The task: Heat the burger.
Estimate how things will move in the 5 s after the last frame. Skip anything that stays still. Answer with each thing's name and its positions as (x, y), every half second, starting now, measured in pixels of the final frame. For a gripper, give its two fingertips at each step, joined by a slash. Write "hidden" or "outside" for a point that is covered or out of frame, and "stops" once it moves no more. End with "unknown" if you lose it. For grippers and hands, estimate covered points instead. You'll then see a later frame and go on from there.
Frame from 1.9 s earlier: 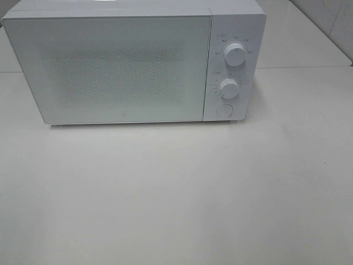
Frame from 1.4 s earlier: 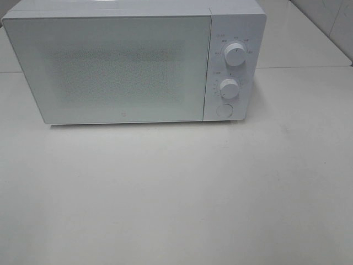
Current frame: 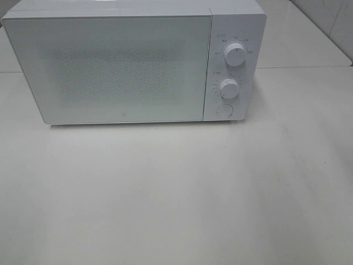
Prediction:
white microwave door: (113, 69) (113, 69) (113, 69) (113, 69) (113, 69) (113, 69) (113, 69) (113, 69) (113, 69) (113, 71) (102, 91)
right gripper: outside outside outside (279, 123)/(279, 128) (253, 122)/(254, 126) (235, 111)/(235, 115) (226, 108)/(226, 112) (225, 107)/(225, 111) (223, 107)/(223, 111) stops

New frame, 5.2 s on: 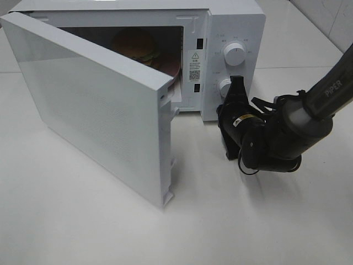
white microwave door: (95, 103) (77, 117) (75, 119) stops
right gripper: (220, 108)/(221, 112) (220, 108)/(220, 112) (215, 112)/(215, 116) (214, 117)/(215, 120) (211, 114)/(213, 117) (213, 121)/(216, 123) (237, 122)/(239, 124) (250, 118)/(256, 116) (246, 124)/(260, 102) (236, 132)/(247, 88) (209, 118)/(214, 77)

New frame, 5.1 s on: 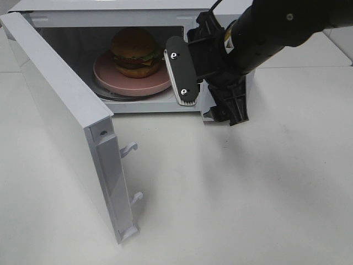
pink plate: (137, 72) (137, 72) (137, 72) (137, 72) (137, 72) (137, 72) (136, 77) (136, 77) (135, 84) (134, 87) (133, 83)
burger: (136, 53) (136, 53) (136, 53) (136, 53) (136, 53) (136, 54) (136, 57) (135, 57) (130, 63) (125, 65) (123, 62)
right gripper: (204, 115)/(208, 75) (179, 111)/(177, 72) (162, 108)/(160, 70) (150, 105)/(148, 70) (147, 103)/(145, 74) (145, 98)/(143, 86) (143, 94)/(142, 89) (143, 93)/(143, 89) (147, 99)/(146, 94) (153, 99)/(152, 95) (157, 96)/(156, 91)

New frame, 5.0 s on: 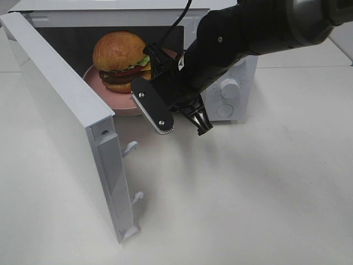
pink plate: (133, 83) (151, 99) (189, 100) (228, 101) (286, 118) (326, 118) (352, 113) hidden hidden (352, 187) (352, 182)
burger: (123, 62) (140, 77) (181, 74) (222, 71) (283, 88) hidden hidden hidden hidden hidden hidden
right gripper: (157, 96)/(156, 91) (180, 111)/(179, 106) (224, 114)/(223, 109) (269, 117)/(268, 111) (330, 136)/(330, 129) outside outside outside (352, 183)/(352, 177) (350, 191)/(352, 184) (336, 190)/(352, 178)

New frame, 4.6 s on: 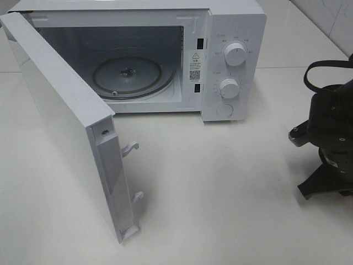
right gripper: (350, 193)/(352, 185) (333, 189)/(352, 176) outside outside outside outside outside outside outside outside outside

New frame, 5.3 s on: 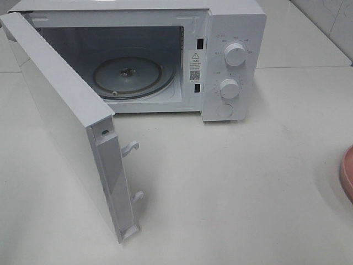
white microwave door: (76, 119) (76, 119) (76, 119) (76, 119) (76, 119) (81, 112) (94, 96) (108, 79) (113, 72) stops
left gripper: outside outside outside outside outside outside outside (84, 68)/(86, 72) (98, 65)/(99, 70) (119, 62)/(120, 66) (145, 63)/(147, 67)

